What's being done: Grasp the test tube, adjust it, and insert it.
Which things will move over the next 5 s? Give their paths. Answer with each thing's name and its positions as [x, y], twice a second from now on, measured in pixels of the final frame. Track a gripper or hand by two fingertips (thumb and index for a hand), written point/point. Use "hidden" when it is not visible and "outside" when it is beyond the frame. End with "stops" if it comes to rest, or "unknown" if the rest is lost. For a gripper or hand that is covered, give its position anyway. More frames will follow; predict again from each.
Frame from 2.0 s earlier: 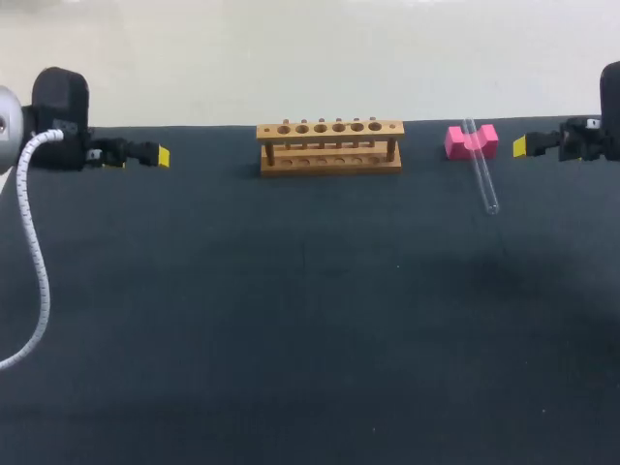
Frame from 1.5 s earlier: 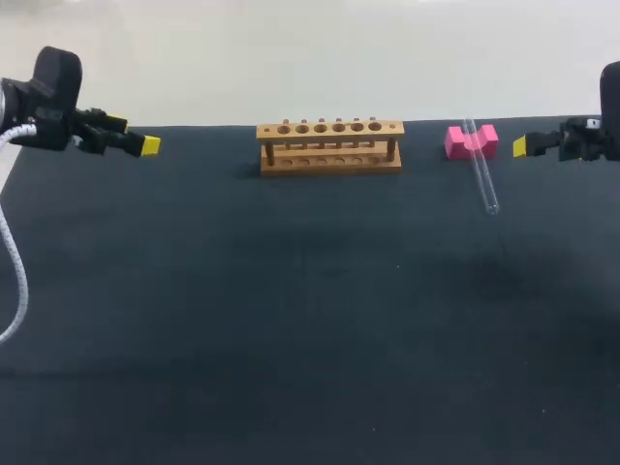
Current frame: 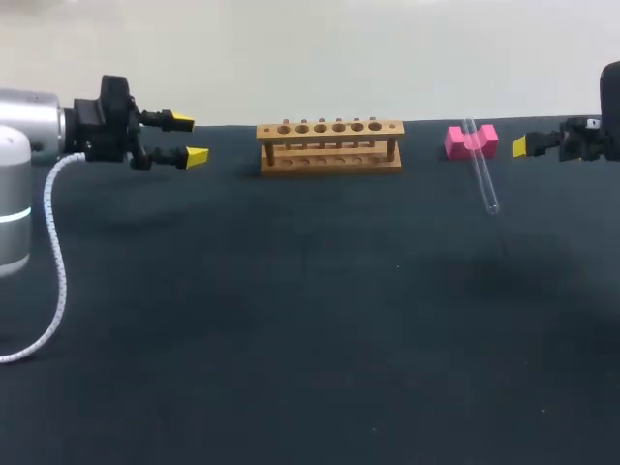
robot's right gripper: [516, 152]/[559, 155] [516, 152]/[559, 155] [516, 152]/[559, 155] [489, 141]/[537, 140] [469, 148]/[517, 148] [464, 147]/[514, 150] [464, 147]/[514, 150] [462, 154]/[514, 153] [462, 153]/[515, 149] [474, 151]/[527, 147] [474, 143]/[528, 139]

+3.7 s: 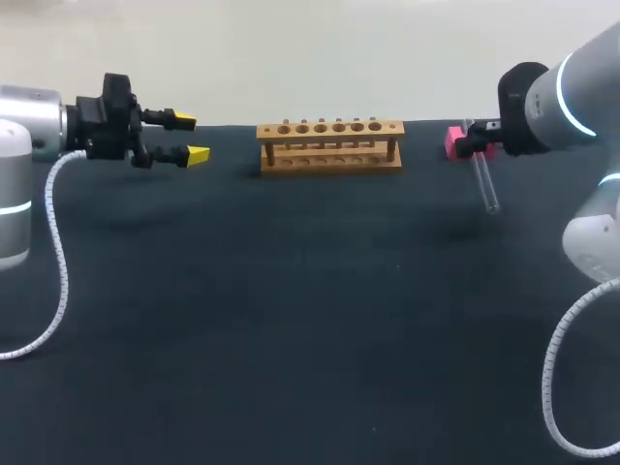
robot's right gripper: [462, 155]/[514, 152] [467, 154]/[520, 150] [475, 148]/[528, 145] [473, 142]/[526, 137] [469, 140]/[521, 134] [457, 145]/[508, 141] [452, 152]/[503, 148] [453, 157]/[502, 154] [452, 161]/[501, 161] stops

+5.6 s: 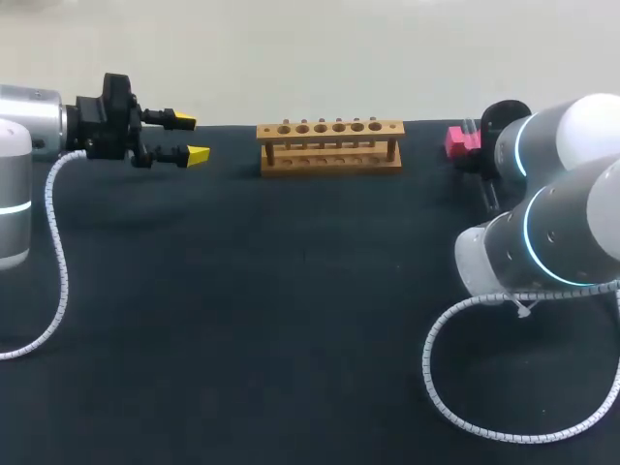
clear glass test tube: [480, 166] [480, 166] [484, 162] [485, 154] [486, 147] [486, 145] [482, 145] [457, 144] [416, 147] [387, 150] [366, 152]
robot's right gripper: [465, 165]/[487, 165] [470, 166]/[481, 165] [474, 158]/[485, 158] [476, 147]/[489, 148] [474, 139]/[487, 140] [475, 139]/[487, 140] [475, 139]/[487, 140] [447, 137]/[460, 138] [408, 141]/[421, 143] [373, 140]/[386, 143] [350, 149]/[362, 151]

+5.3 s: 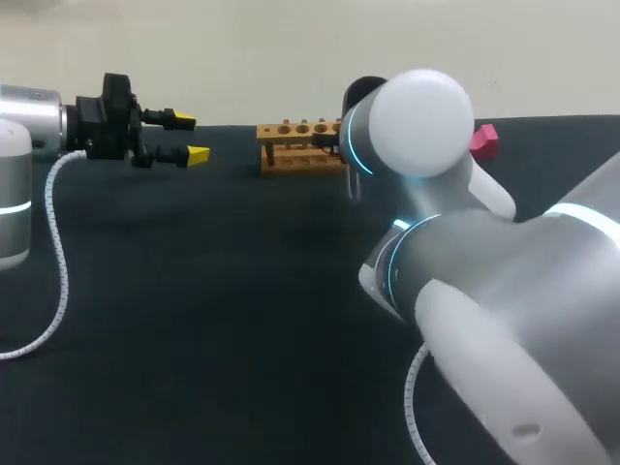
clear glass test tube: [354, 153] [352, 151] [350, 151] [349, 158] [348, 166] [348, 168] [349, 165] [354, 159] [362, 155] [369, 155] [375, 158]
robot's right gripper: [344, 148]/[356, 149] [341, 146]/[353, 147] [340, 148]/[352, 149] [340, 152]/[351, 154] [338, 158]/[350, 159] [340, 161]/[351, 162] [341, 161]/[352, 162] [346, 151]/[358, 153] [357, 144]/[369, 146] [362, 141]/[375, 144] [367, 142]/[380, 144]

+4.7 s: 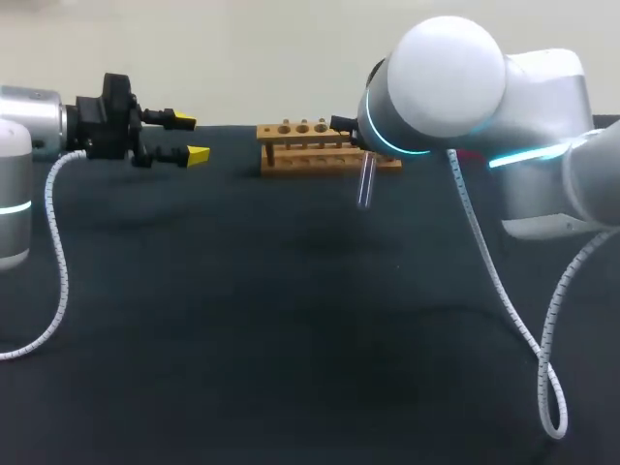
clear glass test tube: [371, 156] [378, 159] [378, 162] [377, 163] [377, 164] [378, 159] [373, 161] [367, 166] [359, 169] [349, 165] [345, 161]
human hand: outside outside outside outside [403, 108]/[388, 91] [394, 116]/[383, 103] outside outside outside outside outside
robot's right gripper: [364, 142]/[377, 145] [370, 142]/[383, 144] [370, 143]/[383, 144] [370, 143]/[383, 145] [370, 143]/[383, 145] [370, 144]/[384, 146] [370, 143]/[383, 145] [369, 143]/[383, 144] [350, 150]/[363, 150] [340, 148]/[352, 148] [336, 147]/[349, 147]

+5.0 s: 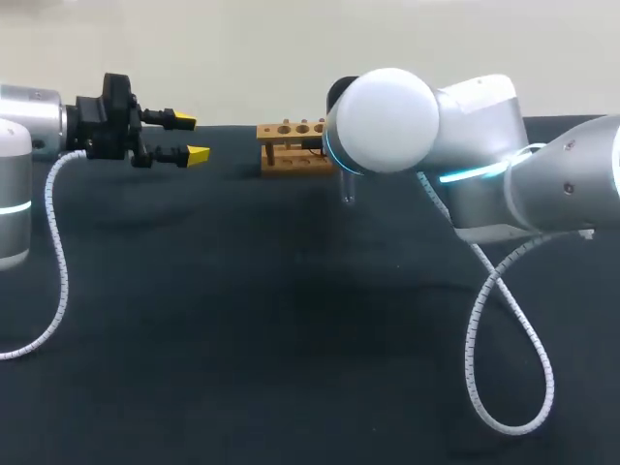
clear glass test tube: [345, 161] [342, 160] [341, 163] [341, 166] [340, 168] [341, 168] [343, 162] [349, 159] [356, 161] stops
robot's right gripper: [336, 147]/[349, 147] [334, 147]/[346, 147] [333, 151]/[345, 151] [333, 157]/[345, 157] [332, 161]/[344, 162] [334, 162]/[346, 162] [337, 154]/[349, 155] [342, 142]/[356, 144] [351, 141]/[365, 144] stops

